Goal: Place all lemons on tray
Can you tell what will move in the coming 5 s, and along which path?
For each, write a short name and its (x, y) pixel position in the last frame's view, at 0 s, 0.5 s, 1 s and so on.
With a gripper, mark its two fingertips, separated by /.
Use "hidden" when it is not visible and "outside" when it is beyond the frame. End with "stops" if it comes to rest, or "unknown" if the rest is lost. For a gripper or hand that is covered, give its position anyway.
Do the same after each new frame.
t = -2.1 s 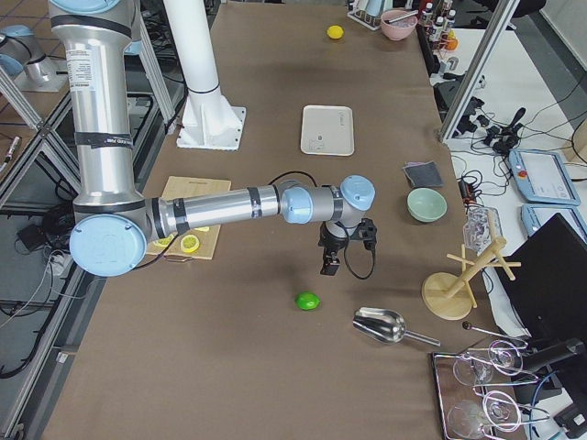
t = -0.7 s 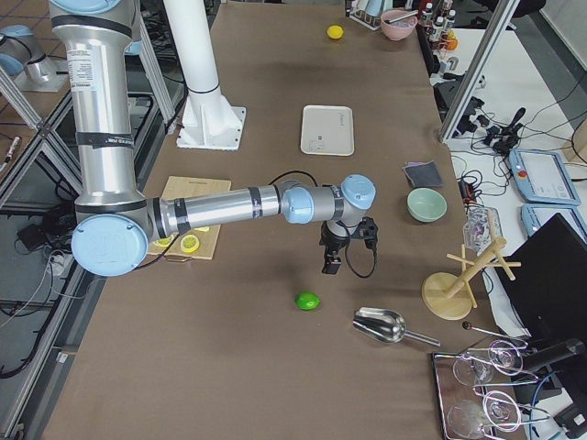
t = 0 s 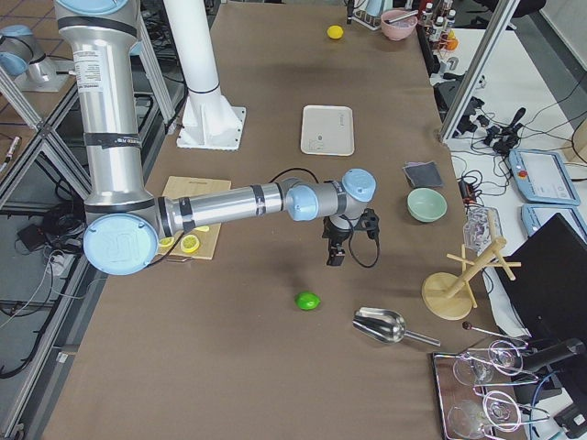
yellow lemon: (335, 32) (335, 32) (335, 32) (335, 32) (335, 32) (336, 32) (336, 31) (336, 34) (337, 47) (338, 59) (337, 73)
robot's left gripper: (347, 17)/(346, 24) (348, 26)/(346, 34) (342, 26)/(338, 34) (337, 25)/(333, 33) (335, 22)/(330, 31) (333, 23)/(328, 32) (331, 24)/(327, 33) (333, 27)/(330, 34) (341, 30)/(339, 36) (340, 45)/(341, 50) (327, 73)/(330, 78)
robot's right gripper: (325, 238)/(329, 263) (329, 230)/(334, 254) stops

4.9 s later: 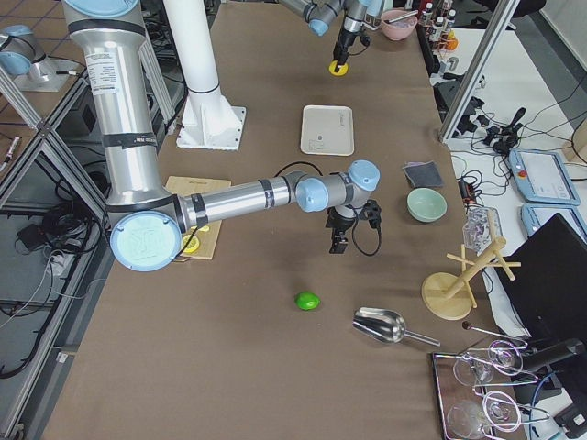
yellow lemon: (338, 69) (333, 86) (327, 103) (326, 115) (328, 120) (330, 122) (329, 118) stops
robot's left gripper: (330, 66)/(333, 72) (323, 89)/(327, 95) (318, 104)/(322, 110) (318, 100)/(324, 108) (339, 78)/(346, 85) (349, 56)/(353, 63) (348, 50)/(348, 58) stops
robot's right gripper: (328, 228)/(332, 252) (328, 228)/(332, 251) (328, 227)/(332, 251) (328, 228)/(332, 251) (333, 218)/(334, 241) (333, 214)/(334, 235) (318, 244)/(326, 267) (300, 273)/(308, 299) (297, 287)/(303, 313) (309, 286)/(315, 312) (309, 288)/(314, 312)

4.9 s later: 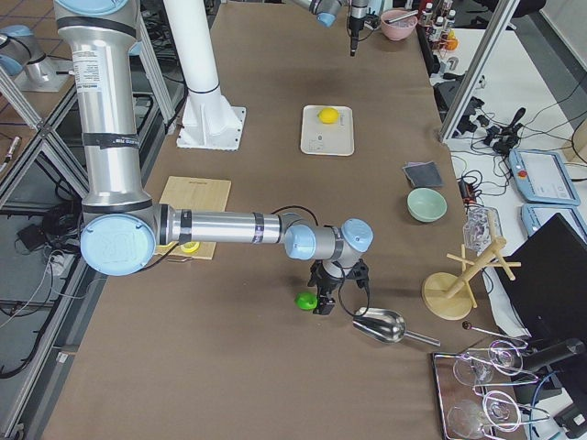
green lemon: (307, 301) (307, 302) (312, 279) (321, 241) (329, 202) (332, 177) (329, 161) (327, 146) (326, 139) stops
robot's left gripper: (349, 49)/(348, 57) (349, 49)/(348, 56) (349, 49)/(348, 57) (349, 49)/(349, 57) (349, 49)/(349, 57) (349, 49)/(349, 57) (349, 49)/(349, 57) (349, 49)/(349, 57) (348, 49)/(349, 57) (351, 43)/(352, 50) (357, 22)/(356, 29)
robot's right gripper: (310, 286)/(315, 312) (306, 292)/(310, 313) (307, 289)/(309, 304) (321, 263)/(324, 277) (334, 204)/(335, 216) (331, 158)/(331, 167) (328, 135)/(327, 144) (326, 130)/(325, 141) (332, 127)/(330, 142) (344, 147)/(343, 164) (345, 204)/(349, 226)

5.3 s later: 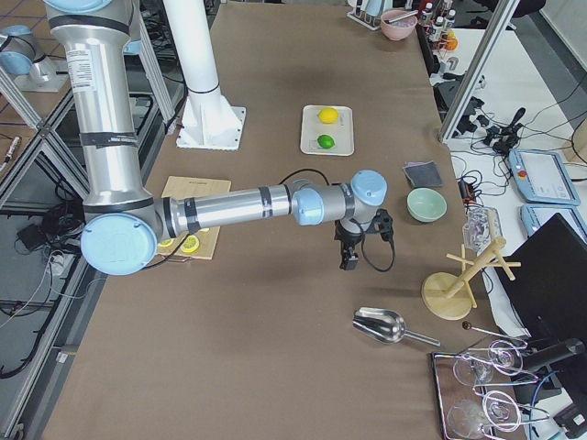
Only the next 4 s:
robot's left gripper: (357, 5)/(355, 12) outside outside outside outside stops
robot's right gripper: (337, 241)/(343, 268) (321, 275)/(324, 307) (319, 271)/(321, 304) (319, 269)/(321, 301) (320, 267)/(322, 299) stops

